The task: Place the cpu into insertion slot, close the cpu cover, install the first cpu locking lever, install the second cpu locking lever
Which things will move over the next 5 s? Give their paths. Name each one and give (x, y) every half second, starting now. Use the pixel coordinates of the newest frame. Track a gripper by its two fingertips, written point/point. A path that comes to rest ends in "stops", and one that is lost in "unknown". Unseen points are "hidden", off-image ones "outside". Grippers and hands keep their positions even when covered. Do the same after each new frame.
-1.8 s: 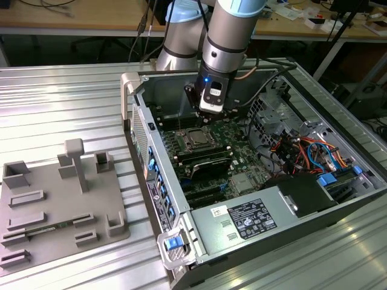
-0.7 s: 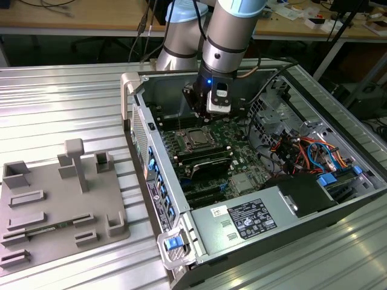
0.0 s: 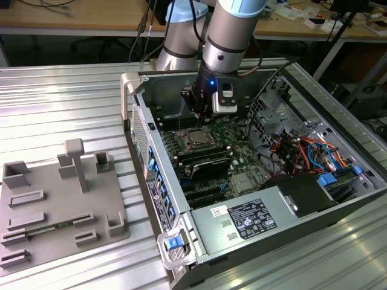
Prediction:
gripper: (202, 122)/(202, 122) (202, 122)/(202, 122) (202, 122)/(202, 122) (202, 122)/(201, 122) (201, 122)/(201, 122) (200, 121)/(200, 121) (200, 122)/(200, 122) (200, 122)/(199, 122) (198, 122)/(198, 122) (195, 124)/(195, 124) (191, 125)/(191, 125)

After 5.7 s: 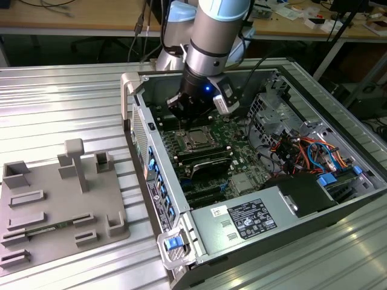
gripper: (189, 125)/(188, 125) (186, 125)/(186, 125) (184, 125)/(183, 125) (182, 125)/(182, 125) (182, 124)/(182, 124) (181, 122)/(181, 122) (180, 120)/(180, 121) (180, 119)/(179, 119) stops

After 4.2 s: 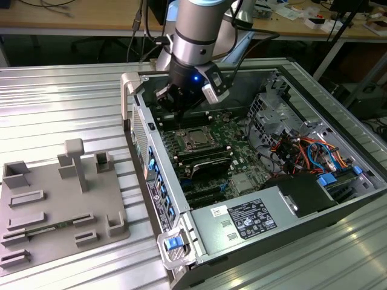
metal cpu locking lever: (179, 123) (179, 123) (179, 123) (179, 123) (181, 123) (182, 123) (184, 124) (186, 125) stops
gripper: (180, 118)/(180, 118) (180, 117)/(179, 117) (178, 117)/(178, 117) (178, 116)/(178, 116) (180, 116)/(179, 116) (183, 115)/(183, 115) (187, 115)/(187, 115) (192, 114)/(192, 114) (196, 114)/(196, 114) stops

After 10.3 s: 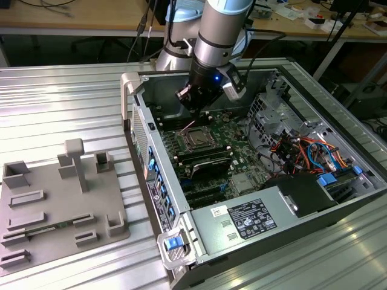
gripper: (196, 114)/(196, 114) (196, 114)/(196, 114) (198, 115)/(198, 115) (198, 117)/(198, 117) (200, 118)/(199, 118) stops

